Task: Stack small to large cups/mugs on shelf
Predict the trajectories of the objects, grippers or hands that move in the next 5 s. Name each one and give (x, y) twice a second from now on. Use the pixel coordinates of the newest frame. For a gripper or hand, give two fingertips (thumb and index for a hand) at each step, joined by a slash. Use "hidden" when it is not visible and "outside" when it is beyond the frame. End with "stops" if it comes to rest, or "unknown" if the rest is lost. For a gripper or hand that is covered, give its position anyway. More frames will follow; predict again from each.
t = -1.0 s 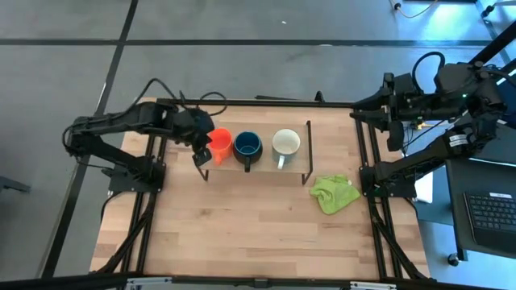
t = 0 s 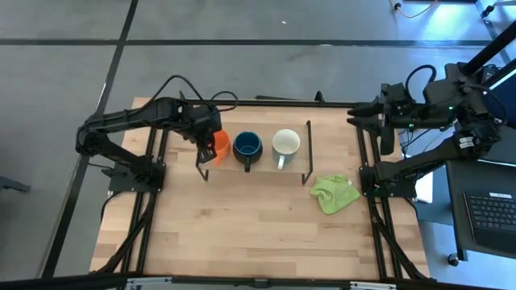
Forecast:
robot's left gripper: (211, 142)/(211, 142) (211, 142)/(211, 142) (221, 133)/(221, 133) (198, 144)/(198, 144) (181, 142)/(181, 142) (180, 144)/(180, 144) (171, 135)/(171, 135) (165, 131)/(165, 131) (165, 145)/(165, 146) (187, 156)/(186, 157) (194, 156)/(193, 158)
robot's right gripper: (345, 122)/(345, 115) (348, 113)/(350, 106) (370, 144)/(365, 134) (378, 152)/(372, 143) (367, 157)/(363, 148) (347, 160)/(344, 153) (336, 169)/(333, 162) (342, 177)/(338, 170) (339, 178)/(336, 171) (338, 175)/(335, 169) (333, 177)/(330, 170)

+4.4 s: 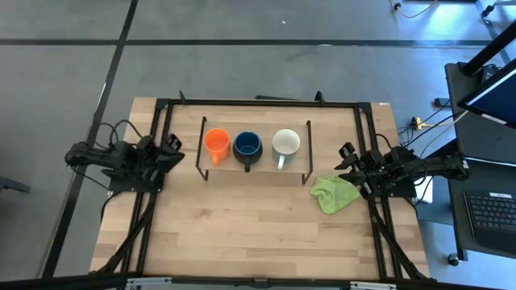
human hand: outside outside outside outside outside outside outside outside (479, 242)/(456, 236) (493, 244)/(468, 237) (503, 247)/(475, 239)
robot's left gripper: (184, 154)/(184, 156) (192, 157)/(192, 159) (202, 157)/(202, 159) stops
robot's right gripper: (338, 175)/(335, 169) (335, 176)/(332, 169) (327, 178)/(325, 171) (321, 175)/(320, 169) stops

